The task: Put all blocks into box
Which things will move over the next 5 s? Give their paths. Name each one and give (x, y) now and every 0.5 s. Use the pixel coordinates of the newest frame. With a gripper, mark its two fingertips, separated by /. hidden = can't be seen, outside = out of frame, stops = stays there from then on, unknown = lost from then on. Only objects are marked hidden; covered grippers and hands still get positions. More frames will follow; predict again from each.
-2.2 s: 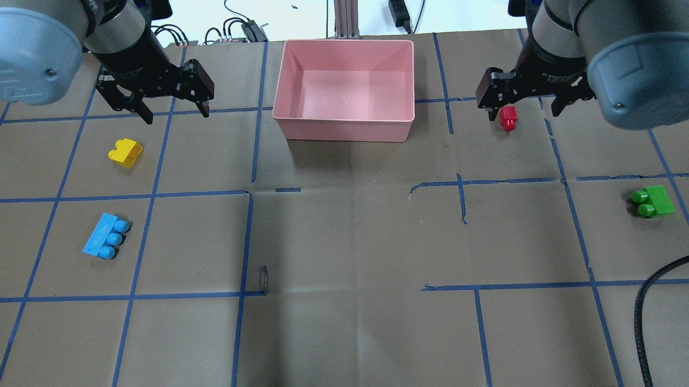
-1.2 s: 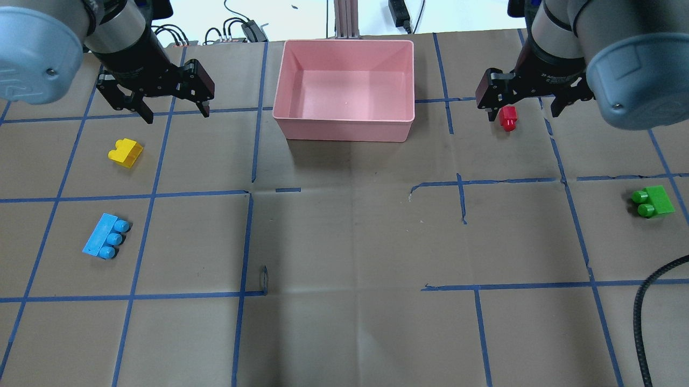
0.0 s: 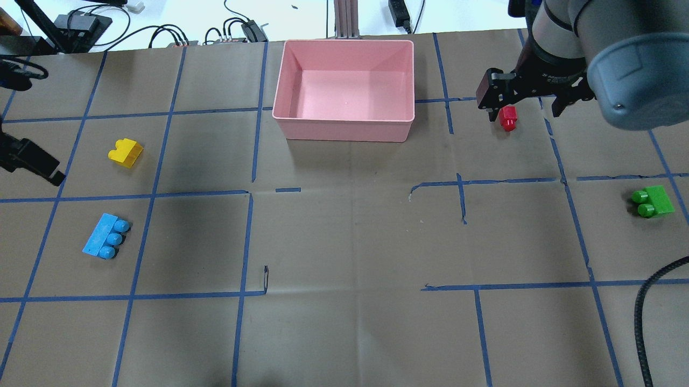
blue block: (107, 235) (107, 235) (107, 235) (107, 235) (107, 235) (106, 235) (105, 235) (105, 234) (95, 230) (68, 203) (79, 167)
robot's left gripper: (23, 167)/(66, 179) (15, 213)/(48, 230) (44, 211)/(79, 225) (73, 213)/(105, 225) (92, 219)/(123, 230) (100, 224)/(130, 235) (100, 228)/(130, 239) (105, 229)/(125, 236) (90, 228)/(112, 235) (67, 194)/(91, 201) (102, 128)/(128, 130)
robot's right gripper: (493, 117)/(550, 113) (492, 118)/(550, 115) (493, 119)/(551, 115) (513, 111)/(570, 104) (586, 101)/(643, 94) (666, 124)/outside (686, 143)/outside (669, 171)/outside (659, 182)/outside (641, 192)/(681, 191) (636, 197)/(675, 195)

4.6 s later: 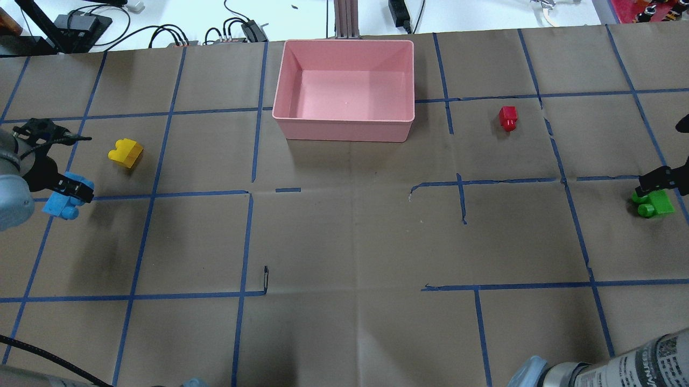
blue block: (68, 196) (81, 160) (213, 66) (311, 57) (326, 75) (323, 92) stops
green block: (652, 202) (652, 202) (652, 202) (652, 202) (656, 204) (673, 191) (677, 139) (544, 80) (409, 30) (372, 38) (360, 68)
robot's left gripper: (69, 182)/(93, 189) (118, 113)/(145, 113) (226, 54)/(251, 49) (303, 52)/(327, 46) (316, 72)/(339, 69) (306, 60)/(342, 55) (263, 42)/(302, 33) (183, 45)/(223, 36) (90, 73)/(128, 71) (85, 98)/(115, 107) (108, 120)/(135, 131)
robot's right gripper: (639, 193)/(678, 192) (636, 197)/(674, 195) (633, 200)/(671, 198) (632, 202)/(669, 198) (639, 207)/(665, 203) (658, 197)/(685, 194) (656, 110)/(683, 102) (515, 42)/(537, 31) (386, 35)/(407, 27) (350, 45)/(371, 37) (344, 46)/(375, 34)

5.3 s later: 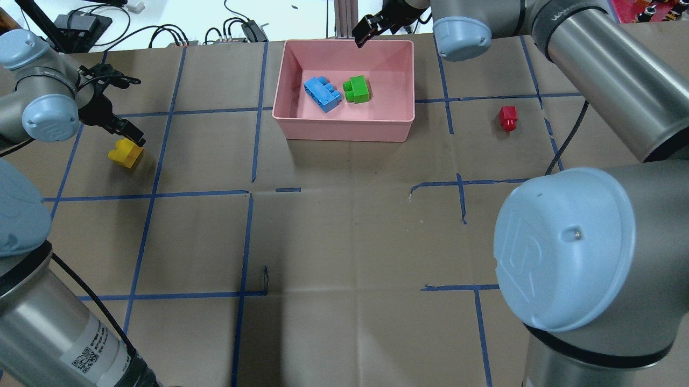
yellow block: (126, 153) (126, 153) (125, 152) (123, 152) (122, 151) (120, 145) (120, 115) (170, 63) (262, 49) (317, 62) (332, 81)
red block: (508, 118) (508, 118) (508, 118) (508, 118) (508, 118) (508, 118) (508, 118) (510, 118) (517, 104) (509, 83) (480, 68)
robot's left gripper: (114, 131)/(141, 143) (110, 146)/(137, 156) (108, 148)/(134, 157) (111, 146)/(130, 153) (112, 146)/(130, 153) (110, 142)/(127, 149) (104, 111)/(125, 117) (158, 57)/(182, 58) (263, 45)/(288, 40) (308, 59)/(332, 55) (292, 52)/(329, 45)
robot's right gripper: (359, 44)/(391, 31) (432, 33)/(467, 23) (486, 60)/(524, 56) (500, 91)/(537, 89) (495, 113)/(532, 113) (493, 119)/(529, 119) (492, 118)/(526, 117) (499, 118)/(520, 118) (508, 104)/(522, 104) (516, 79)/(530, 77) (493, 72)/(507, 69)

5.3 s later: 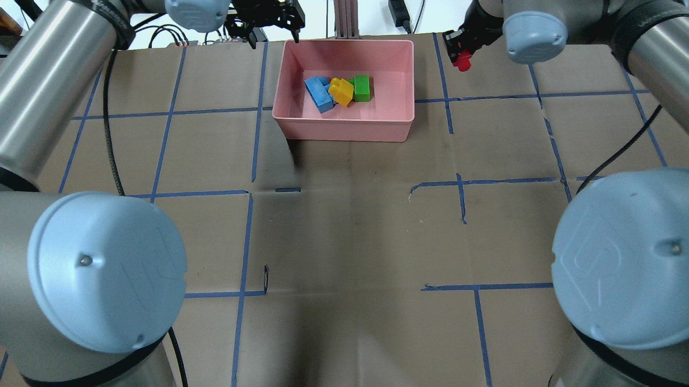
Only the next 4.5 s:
red block: (463, 59) (385, 61) (375, 43) (381, 54) (389, 67) (394, 77) stops
robot's left gripper: (253, 46)/(292, 40) (178, 72)/(223, 66) (159, 100)/(208, 97) (166, 106)/(218, 104) (155, 110)/(207, 107) (149, 108)/(200, 106) (155, 109)/(207, 107) (161, 108)/(214, 106) stops
robot's right gripper: (450, 60)/(463, 56) (374, 59)/(388, 57) (356, 42)/(378, 39) (349, 36)/(387, 31) (351, 38)/(389, 32) (380, 46)/(421, 42) (404, 75)/(453, 72) (426, 148)/(480, 144) (454, 174)/(509, 168) (445, 175)/(500, 172)

